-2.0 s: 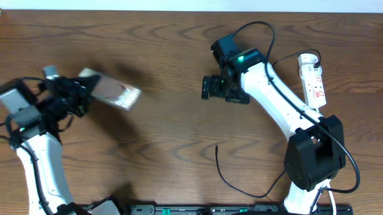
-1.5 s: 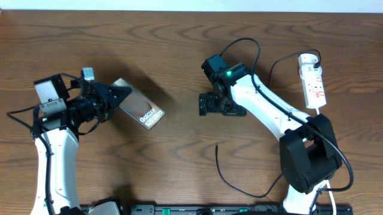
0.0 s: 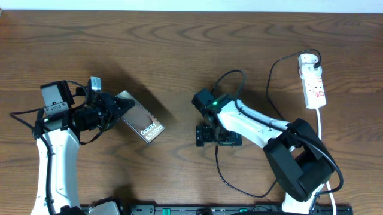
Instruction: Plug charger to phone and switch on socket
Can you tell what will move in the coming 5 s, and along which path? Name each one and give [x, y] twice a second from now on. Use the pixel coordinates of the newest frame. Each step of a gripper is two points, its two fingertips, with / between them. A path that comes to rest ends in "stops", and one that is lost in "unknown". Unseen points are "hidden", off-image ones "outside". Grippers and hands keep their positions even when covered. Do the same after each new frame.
Galaxy smartphone: [139, 116] [139, 117] [138, 118] [138, 119] [138, 119] [138, 119] [138, 119] [138, 119] [138, 118] [138, 109] [133, 96]
black charging cable: [279, 131] [279, 131] [279, 131] [279, 131] [279, 131] [279, 131] [278, 130] [276, 128] [266, 115] [255, 107] [253, 108]
robot's left gripper: [132, 103]/[133, 102] [132, 103]/[133, 102] [132, 103]/[133, 103] [132, 104]/[132, 104] [132, 104]/[132, 104] [132, 104]/[132, 104] [132, 104]/[132, 104] [132, 105]/[132, 104] [132, 105]/[132, 104] [132, 91]/[133, 91] [133, 79]/[133, 79]
robot's right gripper: [204, 145]/[231, 144] [205, 150]/[225, 150] [206, 154]/[220, 155] [209, 155]/[218, 156] [211, 155]/[216, 155] [213, 154]/[214, 155] [213, 154]/[213, 154] [211, 145]/[211, 145] [195, 110]/[195, 110] [185, 108]/[185, 108] [178, 106]/[178, 106]

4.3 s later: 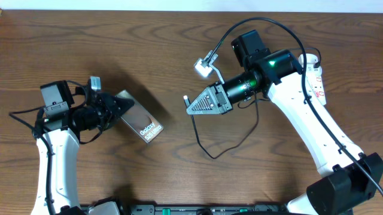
Galaxy smartphone: [138, 116] [138, 97] [126, 94] [123, 94] [127, 95] [132, 95] [131, 93] [129, 90] [129, 90] [132, 90] [135, 91]
black charging cable: [256, 107] [253, 107] [254, 108] [251, 113] stops
robot's left gripper: [132, 103]/[132, 102] [133, 81]/[133, 81] [122, 77]/[122, 77] [117, 78]/[117, 78] [120, 78]/[120, 78] [129, 79]/[129, 79] [129, 78]/[129, 78] [123, 73]/[123, 73] [124, 73]/[124, 73] [132, 74]/[131, 74] [132, 74]/[132, 74]
robot's right gripper: [188, 111]/[188, 111] [178, 106]/[178, 106] [178, 106]/[178, 106] [164, 122]/[164, 122] [158, 131]/[158, 131] [157, 133]/[157, 133] [157, 134]/[157, 134] [157, 134]/[157, 134] [157, 133]/[157, 133] [160, 128]/[160, 128] [160, 128]/[160, 128]

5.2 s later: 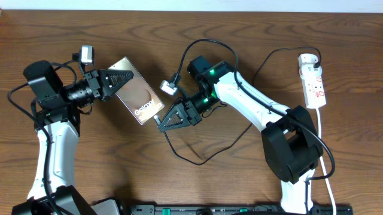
robot's left gripper: [132, 74]/[132, 74] [135, 74]/[135, 74] [139, 74]/[139, 74] [141, 75]/[141, 74] [139, 74]/[139, 74] [138, 74]/[138, 74] [138, 74]/[138, 74] [138, 73]/[138, 73] [137, 73]/[137, 73] [129, 70]/[129, 70] [141, 73]/[141, 73]
robot's right gripper: [160, 128]/[160, 128] [161, 128]/[161, 128] [161, 129]/[161, 129] [162, 129]/[162, 129] [163, 128]/[163, 128] [164, 126]/[164, 126] [164, 126]/[164, 126] [169, 121]/[169, 121] [169, 122]/[169, 122] [168, 130]/[168, 130] [168, 130]/[168, 130]

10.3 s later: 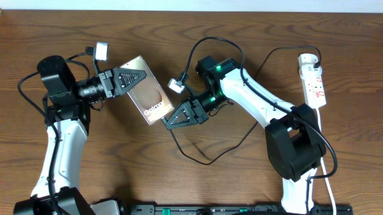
Galaxy smartphone: [147, 90] [148, 91] [149, 91] [137, 89] [121, 87] [120, 90] [133, 117] [135, 140] [133, 143] [130, 145] [127, 145]
black charging cable: [256, 115] [257, 115] [257, 115] [255, 114] [253, 113] [252, 113] [263, 120] [268, 124] [267, 124] [265, 125] [264, 126]
robot's left gripper: [145, 74]/[145, 74] [145, 72]/[146, 72] [146, 73]/[146, 73] [150, 76]/[150, 76] [115, 71]/[115, 70] [113, 72]/[113, 72] [128, 104]/[128, 104] [127, 130]/[127, 130] [124, 133]/[124, 133] [121, 135]/[121, 134] [116, 136]/[118, 134]
robot's right gripper: [167, 125]/[167, 125] [167, 121]/[167, 121] [166, 119]/[166, 118] [168, 117]/[163, 110] [177, 105]/[177, 99] [197, 97]/[220, 94] [232, 65]/[267, 64] [243, 68]/[279, 68] stops

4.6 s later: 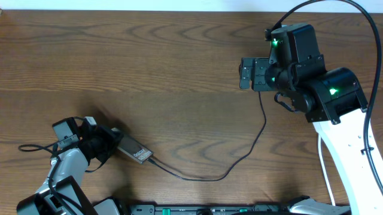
Galaxy smartphone: [130, 146] [127, 145] [128, 145] [130, 145] [134, 141] stops
robot's left gripper: [120, 135]/[121, 134] [115, 136]/[118, 132] [115, 139]/[119, 134] [116, 141]/[120, 134] [116, 141]/[121, 133] [112, 140]/[123, 123] [102, 110]/[114, 96] [89, 91]/[106, 82] [101, 79]/[122, 73] [125, 82]/[152, 76] [123, 86]/[152, 79]
robot's right gripper: [242, 68]/[279, 68] [241, 69]/[277, 69] [241, 69]/[277, 69] [241, 69]/[277, 69] [241, 69]/[277, 69] [241, 69]/[277, 69] [247, 67]/[284, 67] [292, 48]/[331, 57] [349, 54]/[379, 69] [342, 52]/[369, 62] [310, 60]/[331, 65]

